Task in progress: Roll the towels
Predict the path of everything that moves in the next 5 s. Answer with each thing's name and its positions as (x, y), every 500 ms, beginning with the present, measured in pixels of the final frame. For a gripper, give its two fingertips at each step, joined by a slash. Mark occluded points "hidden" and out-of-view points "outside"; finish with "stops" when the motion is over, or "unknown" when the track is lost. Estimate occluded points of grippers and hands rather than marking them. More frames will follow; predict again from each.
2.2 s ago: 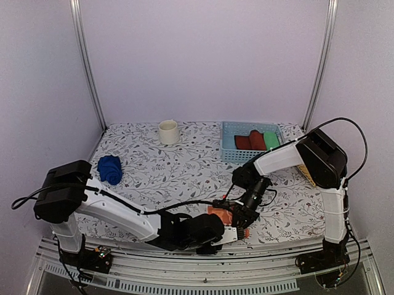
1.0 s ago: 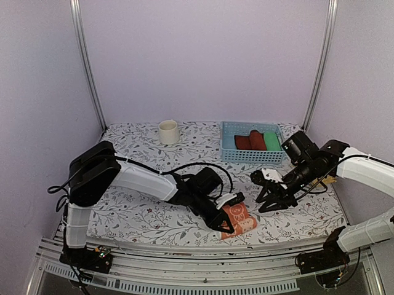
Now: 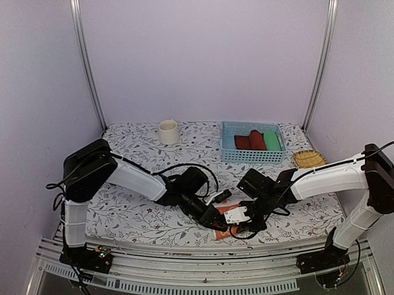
orange patterned towel: (230, 222) (226, 230) (227, 229) (228, 228) (229, 225) (229, 221) (229, 222) (227, 224) stops
robot's left gripper: (222, 228)/(225, 229) (201, 226)/(206, 233) (220, 229)/(224, 242) (222, 236)/(222, 240) (223, 229)/(224, 232) (223, 225)/(225, 226) (225, 226)/(226, 227) (222, 225)/(225, 226) (193, 223)/(198, 230) (208, 224)/(211, 238) (216, 224)/(217, 237)
robot's right gripper: (237, 232)/(236, 228) (233, 239)/(232, 237) (231, 239)/(230, 238) (233, 236)/(232, 233) (248, 179)/(245, 170) (252, 208)/(250, 197) (239, 230)/(235, 216) (231, 228)/(230, 224) (228, 228)/(227, 225) (228, 229)/(227, 227) (229, 230)/(228, 228)

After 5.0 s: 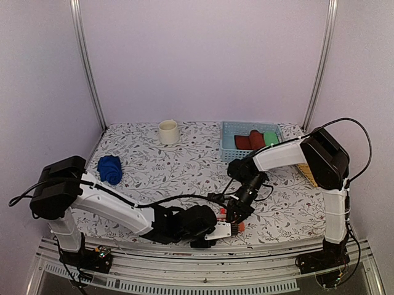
orange patterned towel: (225, 225) (227, 224) (227, 222) (226, 220) (224, 219) (222, 219) (222, 219) (222, 216) (224, 178) (237, 136) (249, 127)
robot's left gripper: (216, 223)/(217, 236) (218, 225)/(218, 230) (216, 226)/(217, 230) (216, 222)/(217, 225) (214, 220)/(216, 223) (215, 220)/(216, 222) (213, 219)/(214, 220) (196, 199)/(202, 203) (169, 169)/(177, 175) (163, 173)/(171, 180) (163, 174)/(171, 180)
robot's right gripper: (229, 230)/(228, 228) (231, 229)/(230, 225) (244, 202)/(241, 195) (250, 208)/(249, 198) (241, 220)/(239, 208) (228, 225)/(225, 212) (224, 223)/(221, 214) (224, 220)/(222, 214) (224, 177)/(225, 171) (240, 132)/(244, 128) (249, 127)/(254, 125)

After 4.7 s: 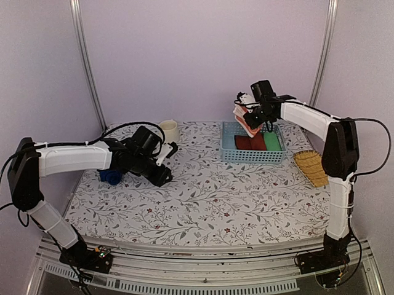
orange patterned towel: (247, 121) (251, 132) (251, 139) (249, 141) (248, 142) (245, 141) (244, 141) (243, 141) (244, 142) (244, 143) (247, 143)
robot's left gripper: (163, 173)/(171, 180) (164, 175)/(172, 181) (164, 177)/(172, 183) (165, 178)/(173, 184) (166, 178)/(173, 184) (166, 179)/(174, 185) (167, 182)/(175, 188) stops
robot's right gripper: (247, 121)/(251, 119) (250, 133)/(255, 131) (248, 138)/(253, 137) (245, 139)/(254, 137) (240, 141)/(253, 138) (237, 143)/(248, 142) (242, 146)/(251, 147) (241, 136)/(254, 140) (239, 129)/(239, 129) (236, 145)/(237, 145) (242, 144)/(242, 144)

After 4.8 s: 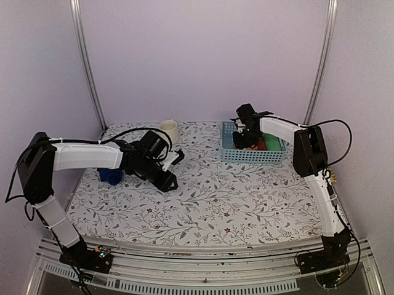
blue towel: (110, 170) (110, 170) (110, 170) (110, 170) (110, 170) (110, 170) (110, 169) (133, 173) (177, 184) (183, 192) (183, 192)
robot's left gripper: (169, 182)/(177, 188) (169, 182)/(177, 187) (168, 181)/(176, 187) (151, 162)/(162, 166) (107, 153)/(118, 151) (107, 153)/(116, 152) (111, 160)/(112, 160) (146, 99)/(146, 99) (184, 190)/(184, 190) (241, 212)/(246, 220) (161, 176)/(170, 177)
robot's right gripper: (239, 146)/(240, 146) (243, 143)/(244, 143) (243, 130)/(249, 130) (251, 113)/(262, 112) (265, 152)/(274, 142) (263, 165)/(268, 152) (262, 167)/(267, 154) (264, 156)/(269, 144) (265, 146)/(270, 135) (257, 155)/(260, 149) (242, 191)/(244, 185)

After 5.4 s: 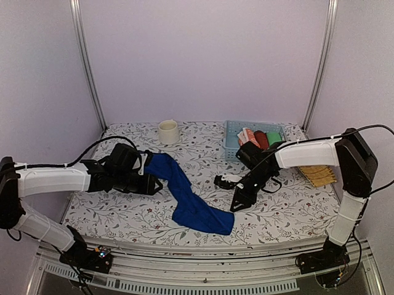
blue towel: (183, 192) (183, 192) (183, 192) (183, 192) (191, 187) (194, 185) (194, 185) (201, 179) (200, 177) (200, 177) (205, 172)
robot's left gripper: (152, 186)/(162, 187) (151, 188)/(161, 188) (147, 184)/(157, 185) (144, 182)/(154, 183) (142, 180)/(152, 180) (142, 181)/(152, 182) (143, 181)/(153, 182) (143, 165)/(153, 163) (122, 152)/(130, 149) (131, 153)/(136, 151) (135, 155)/(136, 155)
robot's right gripper: (232, 211)/(233, 205) (231, 217)/(233, 212) (229, 218)/(230, 215) (226, 220)/(227, 215) (242, 195)/(243, 193) (252, 188)/(256, 183) (249, 189)/(253, 185) (262, 172)/(262, 172) (262, 173)/(262, 173) (261, 174)/(261, 173) (260, 176)/(261, 176)

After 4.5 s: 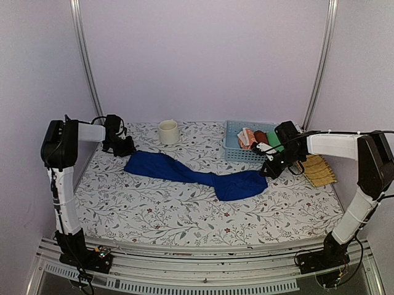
blue towel: (200, 177) (206, 172) (213, 169) (216, 183) (216, 183) (215, 181) (213, 178) (203, 138) (192, 131) (191, 175) (202, 200)
robot's left gripper: (131, 153)/(136, 151) (135, 155)/(135, 155) (142, 154)/(142, 154) (128, 175)/(135, 173) (133, 191)/(141, 190) (140, 199)/(145, 198) (143, 196)/(143, 196) (104, 119)/(104, 119) (80, 105)/(80, 105) (51, 113)/(51, 113) (121, 167)/(121, 167)
robot's right gripper: (261, 174)/(261, 174) (261, 176)/(261, 176) (281, 147)/(281, 147) (282, 162)/(282, 162) (280, 166)/(281, 166) (279, 168)/(279, 167) (279, 168)/(279, 168) (299, 97)/(300, 97) (307, 97)/(308, 97) (328, 138)/(328, 137) (288, 171)/(290, 170)

